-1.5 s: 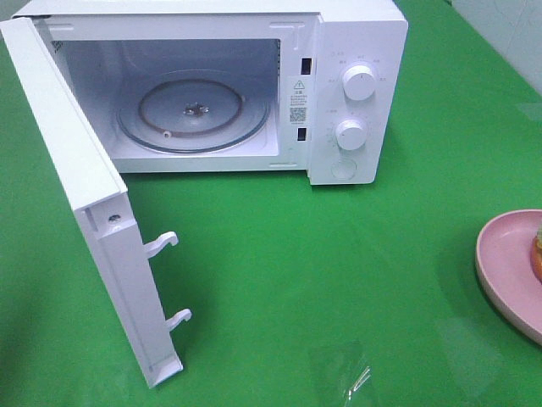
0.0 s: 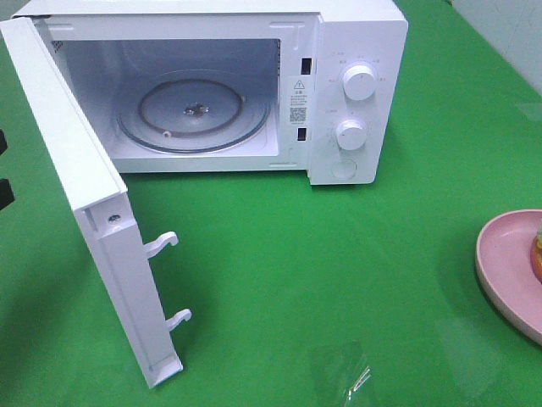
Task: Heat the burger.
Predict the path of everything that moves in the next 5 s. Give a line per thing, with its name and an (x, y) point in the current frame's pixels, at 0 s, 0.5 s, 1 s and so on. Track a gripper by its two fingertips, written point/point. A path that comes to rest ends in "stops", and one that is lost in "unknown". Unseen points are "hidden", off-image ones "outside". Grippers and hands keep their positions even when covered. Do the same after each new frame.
white microwave door: (91, 193) (112, 180) (151, 156) (161, 140) (171, 124) (173, 111) (172, 105) stops
black robot gripper: (4, 141)/(11, 192) (43, 130)/(45, 180) (69, 119)/(70, 165) (119, 119)/(122, 160) (168, 119)/(173, 155) (214, 107)/(231, 138) (249, 101)/(272, 131) (259, 99)/(287, 130) (262, 96)/(292, 120) (296, 156)/(298, 185) (240, 270)/(225, 327)

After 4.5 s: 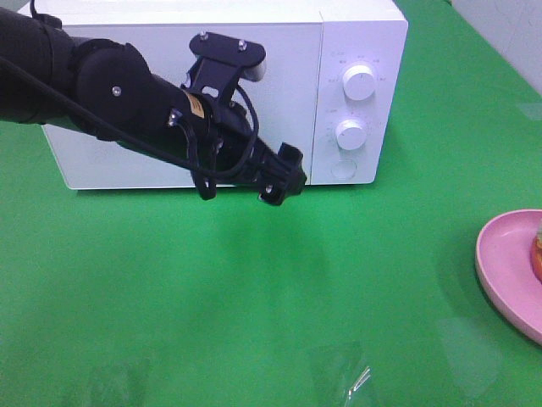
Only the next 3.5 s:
black robot gripper: (296, 156)/(298, 185) (240, 270)/(225, 327) (74, 212)/(73, 230) outside outside outside outside outside

